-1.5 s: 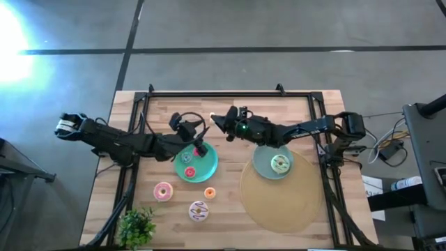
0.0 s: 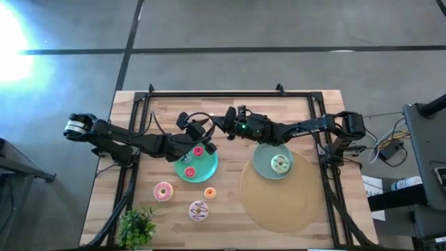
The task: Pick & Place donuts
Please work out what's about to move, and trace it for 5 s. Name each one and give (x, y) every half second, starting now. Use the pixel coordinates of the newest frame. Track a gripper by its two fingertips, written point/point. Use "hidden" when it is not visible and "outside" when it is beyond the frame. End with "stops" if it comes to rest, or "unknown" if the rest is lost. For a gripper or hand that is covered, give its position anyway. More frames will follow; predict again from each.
small yellow donut: (212, 118) (209, 125) (207, 132) hidden hidden hidden hidden (204, 156) stops
robot's left gripper: (210, 118)/(214, 122) (212, 121)/(212, 121) (206, 132)/(206, 132) (209, 154)/(209, 154) (207, 155)/(207, 155) (203, 156)/(203, 160) (203, 156)/(203, 161) (194, 159)/(195, 165) (185, 159)/(187, 164) stops
robot's right gripper: (211, 118)/(211, 118) (209, 119)/(210, 121) (220, 133)/(223, 132) (241, 121)/(247, 118) (241, 122)/(246, 119) (241, 122)/(246, 119) (241, 122)/(246, 120) (230, 162)/(233, 156) (218, 196)/(217, 189) (214, 202)/(211, 195) (209, 196)/(206, 189)

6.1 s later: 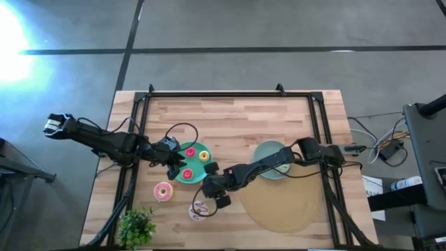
small white and orange donut: hidden hidden (212, 160) (212, 139) (211, 132) (211, 130) (211, 130) (211, 130) (209, 130) (204, 130) hidden
robot's left gripper: (185, 159)/(186, 163) (185, 159)/(186, 163) (187, 155)/(188, 160) (200, 142)/(203, 148) (203, 131)/(206, 136) (208, 132)/(211, 137) (208, 131)/(212, 136) (207, 127)/(210, 132) (209, 130)/(210, 130) (207, 132)/(207, 132) (195, 146)/(195, 146)
robot's right gripper: (209, 190)/(207, 184) (211, 186)/(211, 186) (213, 164)/(213, 163) (212, 138)/(212, 138) (211, 131)/(211, 131) (211, 128)/(211, 128) (211, 128)/(211, 128) (210, 130)/(210, 130) (210, 132)/(210, 132) (207, 133)/(208, 135) (219, 154)/(224, 154)

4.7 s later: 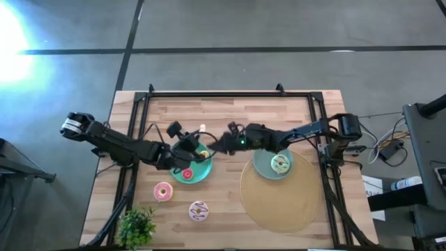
small white and orange donut: (202, 130) hidden hidden hidden hidden (203, 169) stops
large pink donut: (163, 192) (163, 192) (163, 192) (163, 192) (163, 192) (163, 192) (163, 192) (163, 192) (163, 192) (163, 192) (172, 187)
robot's left gripper: (201, 131)/(201, 131) (202, 162)/(202, 162) (201, 163)/(201, 163) (201, 168)/(201, 169) (198, 165)/(197, 170) (171, 176)/(171, 180) (162, 176)/(164, 179) (158, 177)/(161, 183) (159, 181)/(162, 188) (162, 184)/(165, 190) (167, 186)/(167, 186)
robot's right gripper: (206, 144)/(208, 146) (229, 145)/(234, 145) (232, 140)/(237, 140) (232, 140)/(237, 139) (232, 140)/(237, 139) (232, 141)/(237, 140) (232, 141)/(238, 140) (233, 140)/(238, 139) (233, 138)/(238, 137) (233, 136)/(238, 136) (233, 140)/(238, 139)

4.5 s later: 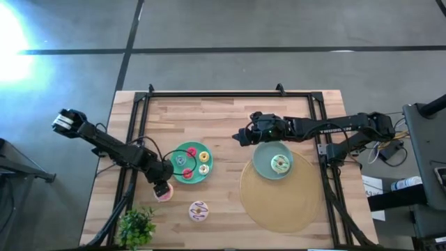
large pink donut: (163, 192) (172, 187) (184, 181) (192, 176) (197, 174) (202, 176) (206, 177) (210, 173) (236, 155) (266, 147) (269, 148)
robot's left gripper: (162, 184)/(165, 190) (167, 186)/(167, 186) (186, 174)/(186, 174) (196, 171)/(196, 171) (198, 169)/(198, 169) (203, 171)/(203, 171) (207, 171)/(207, 172) (205, 167)/(206, 171) (193, 162)/(196, 169) stops
robot's right gripper: (233, 136)/(238, 136) (233, 140)/(238, 139) (217, 160)/(220, 160) (201, 173)/(205, 172) (205, 175)/(209, 174) (205, 174)/(209, 172) (206, 175)/(209, 173) (210, 174)/(211, 174) (234, 158)/(234, 158) (271, 144)/(272, 144) (271, 147)/(271, 146)

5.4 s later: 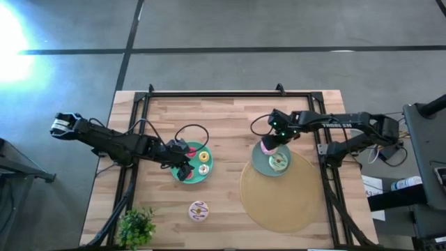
large pink donut: (270, 146) (275, 149) (276, 150) stops
large purple striped donut: (199, 211) (199, 211) (199, 211) (199, 211) (199, 211) (199, 211) (200, 209) (214, 197) (254, 163) (269, 165) (268, 164)
large green donut: (278, 161) (282, 165) (283, 167) stops
robot's left gripper: (190, 160)/(194, 167) (190, 167)/(193, 173) (188, 174)/(190, 181) (190, 185)/(191, 193) (194, 193)/(196, 201) (197, 200)/(199, 208) (198, 202)/(200, 210) (212, 198)/(212, 198) (256, 160)/(256, 160) (267, 160)/(268, 161) (259, 151)/(263, 156)
robot's right gripper: (269, 145)/(273, 144) (276, 148)/(281, 146) (279, 152)/(287, 148) (279, 153)/(289, 149) (280, 150)/(289, 146) (283, 148)/(290, 143) (280, 147)/(287, 141) (280, 146)/(286, 141) (284, 132)/(290, 127) stops

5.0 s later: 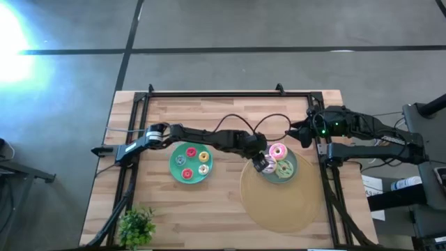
robot's left gripper: (259, 151)/(263, 156) (243, 156)/(246, 163) (220, 155)/(220, 161) (189, 144)/(188, 150) (184, 148)/(183, 153) (183, 146)/(183, 151) (180, 143)/(179, 150) stops
robot's right gripper: (286, 132)/(291, 126) (287, 135)/(288, 127) (296, 142)/(292, 131) (284, 140)/(285, 131) (280, 145)/(282, 136) stops

